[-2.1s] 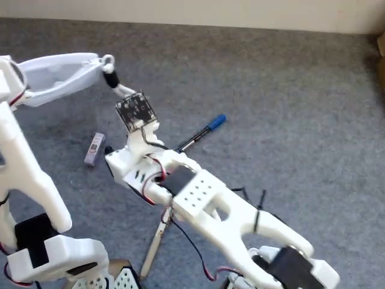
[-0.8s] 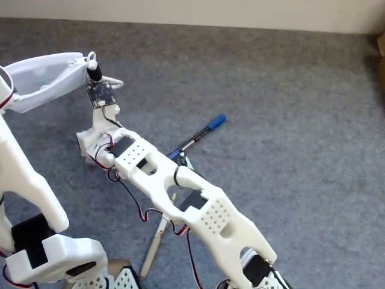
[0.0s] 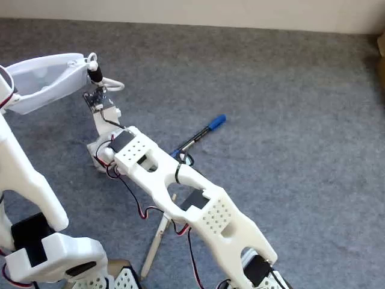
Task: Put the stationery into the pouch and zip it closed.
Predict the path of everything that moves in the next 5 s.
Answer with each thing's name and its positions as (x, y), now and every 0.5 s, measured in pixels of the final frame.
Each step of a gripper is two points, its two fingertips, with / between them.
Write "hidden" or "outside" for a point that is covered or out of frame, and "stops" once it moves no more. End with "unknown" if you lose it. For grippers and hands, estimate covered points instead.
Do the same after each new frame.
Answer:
white mesh zipper pouch: (46, 82) (47, 83) (47, 84) (48, 85) (49, 86) (70, 84) (84, 84) (106, 91) (117, 110) (123, 115) (123, 116)
lavender eraser: hidden (119, 169) (127, 175) (136, 181) (142, 185) (148, 185) (154, 183) (167, 186) hidden (170, 152) (166, 146)
left gripper: (9, 104)/(13, 98) (9, 104)/(13, 99) (10, 104)/(13, 99) (11, 105)/(14, 99) (12, 106)/(16, 101) (32, 102)/(35, 97) (46, 105)/(49, 100) (67, 112)/(70, 107) (78, 124)/(80, 119) (84, 129)/(86, 124) (84, 130)/(86, 124)
right gripper: (99, 158)/(112, 151) (108, 165)/(120, 158) (120, 174)/(131, 166) (128, 180)/(138, 171) (134, 183)/(143, 174) (138, 182)/(149, 173) (144, 180)/(154, 170) (158, 179)/(169, 170) (165, 168)/(177, 158) (159, 150)/(173, 140) (155, 142)/(171, 133)

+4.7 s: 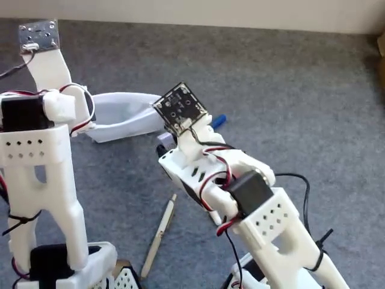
lavender eraser: (170, 152) (163, 143) (156, 134) (150, 124) (145, 114) (139, 103) (132, 98) (128, 98) (125, 106) (123, 112) hidden
right gripper: (159, 147)/(174, 138) (152, 138)/(168, 129) (145, 129)/(163, 120) (141, 118)/(160, 109) (138, 106)/(158, 98) (135, 94)/(156, 87) (124, 87)/(143, 79) (117, 89)/(134, 81) (114, 98)/(130, 90) (112, 106)/(127, 96) (111, 110)/(127, 96)

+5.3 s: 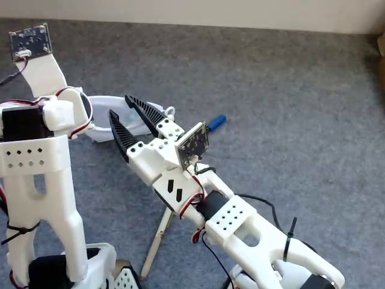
white mesh zipper pouch: (123, 118) (124, 121) (122, 118) (119, 114) (117, 112) (115, 111) stops
left gripper: (84, 131)/(86, 125) (85, 131)/(88, 125) (84, 130)/(86, 125) (80, 129)/(83, 123) (78, 127)/(80, 121) (76, 125)/(78, 120) stops
right gripper: (110, 110)/(126, 96) (128, 125)/(144, 112) (159, 130)/(176, 119) (182, 135)/(200, 126) (180, 149)/(198, 141) (175, 168)/(194, 163) (169, 187)/(189, 186) (165, 199)/(184, 199) (164, 206)/(181, 207) (165, 208)/(179, 209) (168, 207)/(177, 208)

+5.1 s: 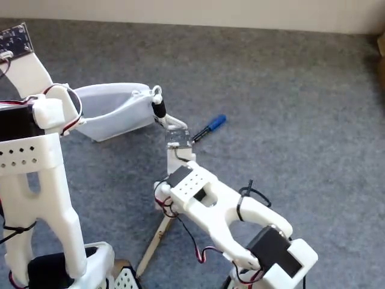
beige and white pen: (158, 237) (165, 233) (161, 225) (161, 213) (159, 199) (147, 162) (133, 124) (136, 82) (138, 72) hidden hidden
right gripper: (169, 207)/(176, 208) (169, 201)/(176, 202) (163, 193)/(170, 193) (159, 175)/(167, 172) (157, 158)/(166, 154) (144, 127)/(154, 121) (138, 96)/(148, 89) (147, 58)/(158, 51) (148, 45)/(159, 40) (148, 56)/(160, 49) (151, 67)/(167, 58)

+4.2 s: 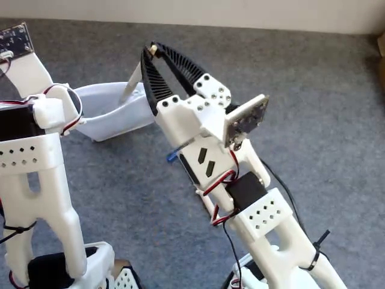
white mesh zipper pouch: (114, 111) (113, 111) (113, 110) (113, 110) (113, 110) (113, 110) (113, 110) (113, 110) (107, 110) (104, 110) (104, 110)
right gripper: (146, 49)/(155, 43) (149, 60)/(162, 52) (152, 72)/(170, 61) (156, 84)/(177, 70) (172, 98)/(194, 89) (179, 110)/(200, 102) (180, 116)/(201, 108) (180, 123)/(201, 115) (182, 146)/(201, 138) (180, 163)/(198, 154) (179, 167)/(195, 157)

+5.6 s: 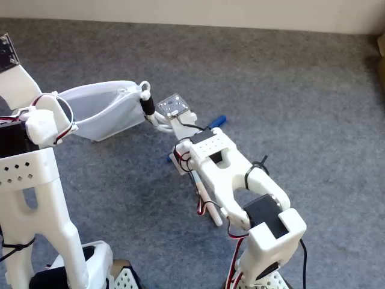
white mesh zipper pouch: (104, 110) (104, 110) (105, 110) (110, 111) stops
pastel pink and blue pen: (202, 190) (204, 192) (208, 189) (203, 180) (188, 171) (173, 163) (159, 145) (147, 126) (144, 97) (128, 79) (122, 84)
left gripper: (70, 129)/(72, 124) (70, 129)/(72, 124) (71, 129)/(73, 124) (75, 129)/(78, 123) stops
right gripper: (185, 166)/(194, 161) (186, 166)/(194, 162) (189, 161)/(198, 157) (185, 149)/(194, 144) (174, 140)/(185, 133) (162, 130)/(175, 122) (152, 115)/(167, 108) (146, 100)/(162, 92) (152, 80)/(171, 69) (131, 60)/(149, 51) (117, 66)/(131, 59)

